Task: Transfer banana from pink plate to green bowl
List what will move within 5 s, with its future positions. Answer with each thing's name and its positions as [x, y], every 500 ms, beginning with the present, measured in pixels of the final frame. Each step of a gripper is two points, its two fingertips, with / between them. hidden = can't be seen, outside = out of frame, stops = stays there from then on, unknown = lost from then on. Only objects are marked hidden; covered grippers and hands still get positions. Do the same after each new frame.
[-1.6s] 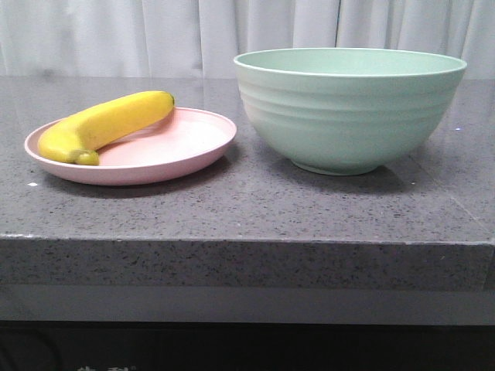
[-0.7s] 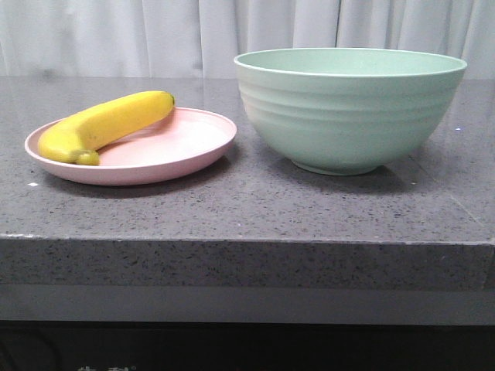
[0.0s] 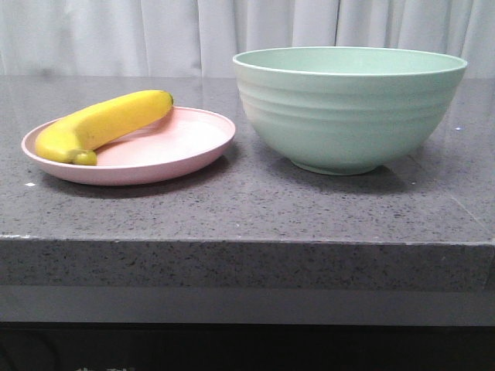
yellow banana: [105, 124] [105, 124] [105, 124] [105, 124] [106, 123] [113, 117] [114, 103] [94, 18] [81, 6] [73, 3] [75, 2]
robot's left gripper: outside outside outside [37, 68]/[92, 69] [61, 115]/[103, 117] [68, 139]/[108, 143] [77, 137]/[103, 139] [46, 32]/[76, 30] [55, 9]/[84, 4] [59, 4]/outside [58, 1]/outside

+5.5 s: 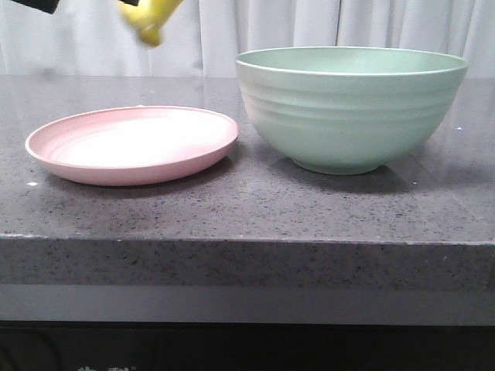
yellow banana: [159, 5] [323, 21] [341, 59] [335, 76] stops
robot's left gripper: [51, 1]/outside [51, 1]/outside [51, 1]/outside [51, 1]/outside outside outside outside outside outside outside outside
robot's right gripper: outside outside [343, 8]/[367, 18] [343, 8]/[375, 23] outside outside outside outside stops

